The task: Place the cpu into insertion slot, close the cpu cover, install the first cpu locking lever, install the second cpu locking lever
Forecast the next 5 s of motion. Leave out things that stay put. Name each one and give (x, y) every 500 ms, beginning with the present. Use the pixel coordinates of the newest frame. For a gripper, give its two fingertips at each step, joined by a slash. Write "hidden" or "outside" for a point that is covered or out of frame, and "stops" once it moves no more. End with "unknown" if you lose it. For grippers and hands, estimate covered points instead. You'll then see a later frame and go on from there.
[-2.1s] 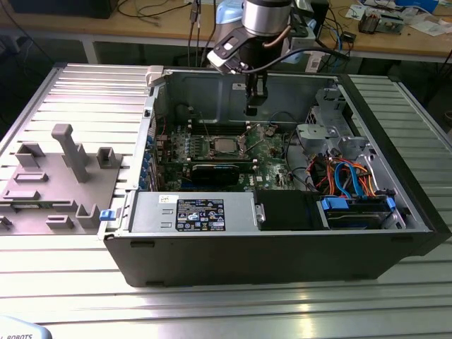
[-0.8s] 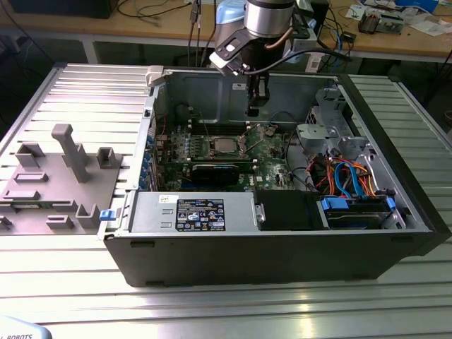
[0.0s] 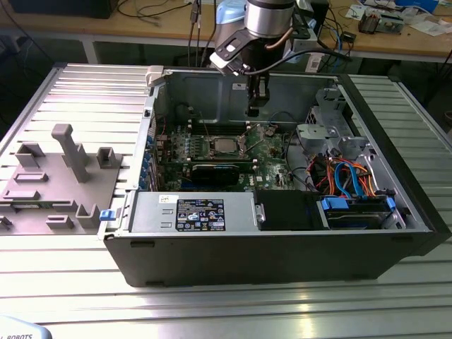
gripper: (252, 117)/(252, 116) (255, 117)/(255, 117) (257, 117)/(257, 117) (258, 117)/(258, 117) (258, 117)/(258, 117) (259, 118)/(259, 117) (259, 118)/(259, 118) (260, 118)/(260, 118) stops

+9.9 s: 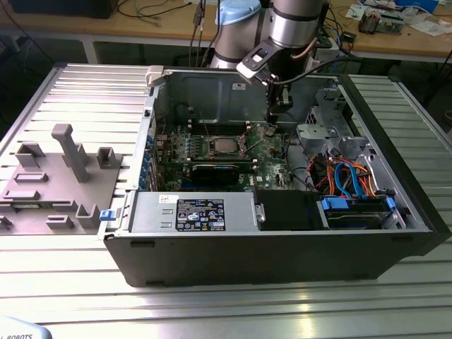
gripper: (271, 122)/(270, 122) (271, 122)/(271, 122) (273, 122)/(273, 122) (273, 125)/(273, 125) (273, 126)/(273, 126) (273, 126)/(273, 126) (272, 127)/(272, 127) (272, 129)/(271, 129) (270, 133)/(270, 133) (267, 133)/(267, 133) (263, 133)/(263, 133)

